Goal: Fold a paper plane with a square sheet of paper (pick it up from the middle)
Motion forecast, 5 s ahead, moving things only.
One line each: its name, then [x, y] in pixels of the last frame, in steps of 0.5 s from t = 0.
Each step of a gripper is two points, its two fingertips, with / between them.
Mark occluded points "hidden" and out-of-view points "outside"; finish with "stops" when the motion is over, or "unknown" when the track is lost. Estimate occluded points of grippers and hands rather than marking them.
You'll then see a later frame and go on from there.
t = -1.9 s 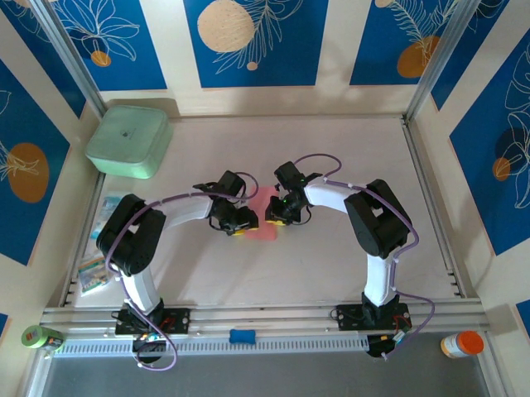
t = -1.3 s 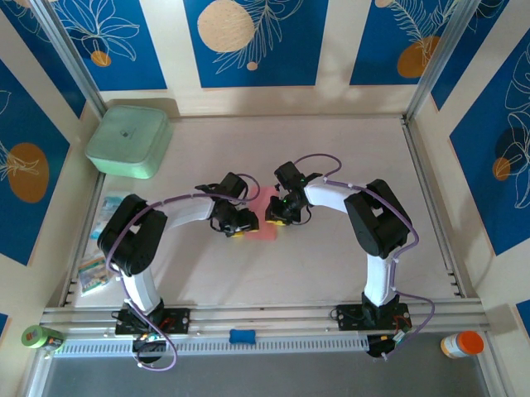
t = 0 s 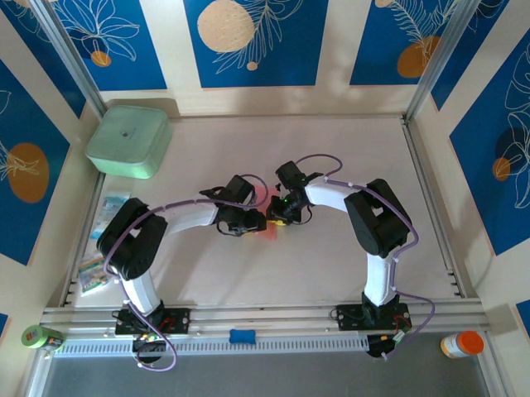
robot's left gripper: [253, 230]/[263, 228] [255, 221]/[263, 217] [254, 218]/[260, 214] [256, 217]/[256, 217] [254, 211]/[254, 211] [254, 212]/[254, 211] [253, 212]/[253, 212] [253, 213]/[253, 213] [245, 215]/[249, 211] [244, 207]/[249, 203] [249, 213]/[251, 212]
robot's right gripper: [271, 221]/[276, 222] [271, 221]/[276, 222] [271, 221]/[277, 222] [273, 210]/[286, 211] [255, 225]/[272, 213] [252, 232]/[260, 219] [255, 229]/[259, 221] [256, 225]/[260, 219] [255, 223]/[255, 223] [257, 234]/[257, 234] [263, 234]/[263, 234]

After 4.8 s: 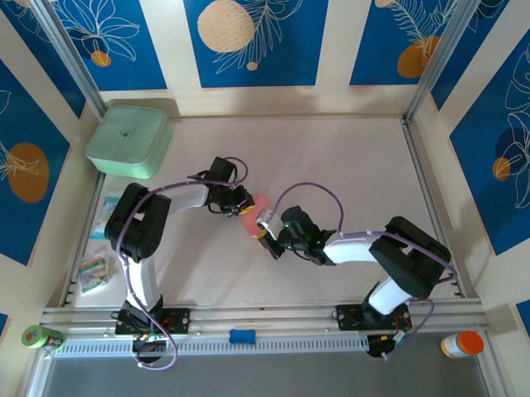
robot's left gripper: [250, 209]/[253, 207] [250, 213]/[252, 212] [251, 212]/[253, 212] [252, 212]/[253, 211] [253, 212]/[254, 211] [253, 212]/[254, 211] [253, 212]/[254, 211] [252, 207]/[257, 205] [253, 217]/[256, 214] [259, 215]/[261, 213] [261, 220]/[263, 218]
robot's right gripper: [260, 236]/[260, 236] [266, 225]/[266, 225] [273, 223]/[273, 223] stops

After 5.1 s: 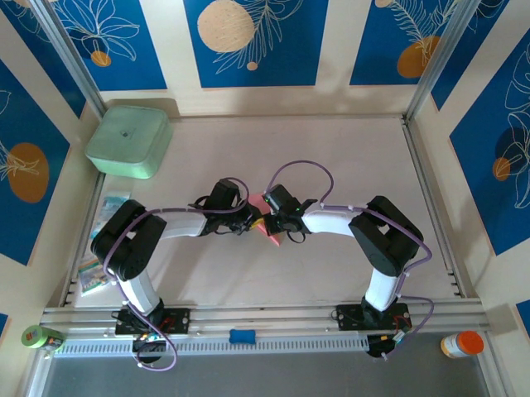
robot's right gripper: [273, 222]/[273, 222] [273, 222]/[273, 222] [273, 222]/[273, 222] [274, 222]/[276, 222] [268, 221]/[272, 220] [266, 240]/[267, 240] [269, 239]/[269, 239] [270, 240]/[270, 240] [270, 241]/[271, 241] [271, 240]/[271, 240] [270, 236]/[270, 236]

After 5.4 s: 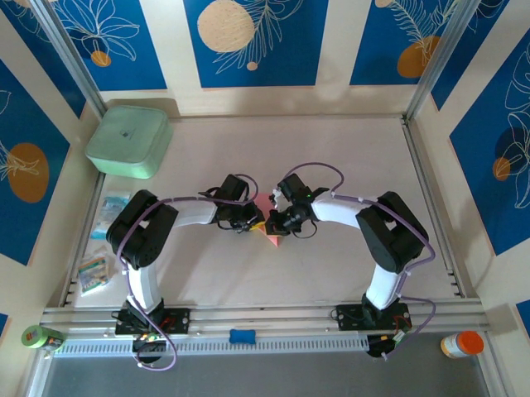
robot's left gripper: [261, 225]/[263, 223] [260, 225]/[262, 224] [259, 225]/[262, 224] [260, 225]/[262, 224] [262, 222]/[265, 219] [267, 226]/[269, 226] [265, 231]/[266, 230] [256, 224]/[258, 223] [240, 209]/[243, 207] [245, 218]/[253, 212] [260, 221]/[263, 219]
robot's right gripper: [268, 233]/[269, 233] [272, 239]/[272, 239] [276, 246]/[276, 246] [273, 234]/[273, 234] [274, 240]/[274, 240] [274, 240]/[274, 240] [274, 240]/[274, 240] [275, 240]/[275, 240] [274, 240]/[274, 240] [273, 222]/[277, 222] [275, 216]/[280, 216]

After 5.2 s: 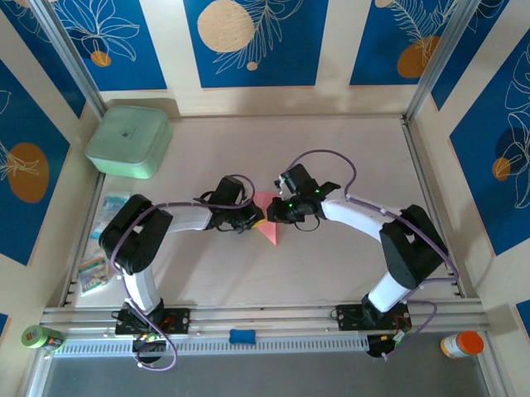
robot's left gripper: [263, 221]/[265, 220] [263, 224]/[263, 224] [256, 224]/[261, 220] [251, 229]/[256, 224] [256, 225]/[259, 223] [253, 225]/[257, 222] [253, 223]/[256, 221] [251, 222]/[255, 219] [251, 222]/[254, 219] [253, 218]/[257, 214] [248, 221]/[254, 217]

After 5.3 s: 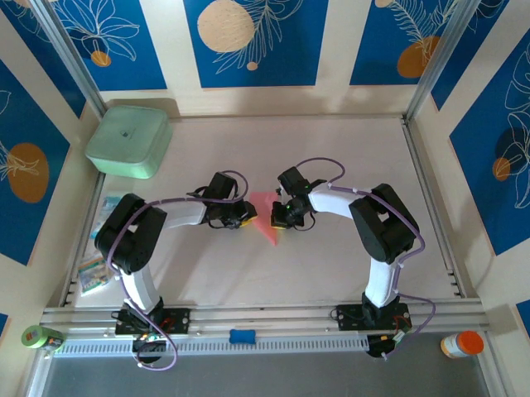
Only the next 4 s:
pink sheet of paper: [263, 214] [258, 212] [253, 210] [248, 208] [243, 209] [238, 210] stops
robot's left gripper: [250, 220]/[255, 216] [255, 218]/[259, 214] [255, 217]/[257, 216] [245, 209]/[246, 208] [241, 214]/[243, 213] [238, 214]/[243, 210] [221, 221]/[226, 216] [232, 223]/[235, 219] [233, 224]/[236, 220]
robot's right gripper: [275, 226]/[275, 226] [275, 226]/[275, 226] [273, 217]/[280, 218] [264, 220]/[274, 213] [253, 232]/[260, 223] [255, 229]/[256, 226] stops

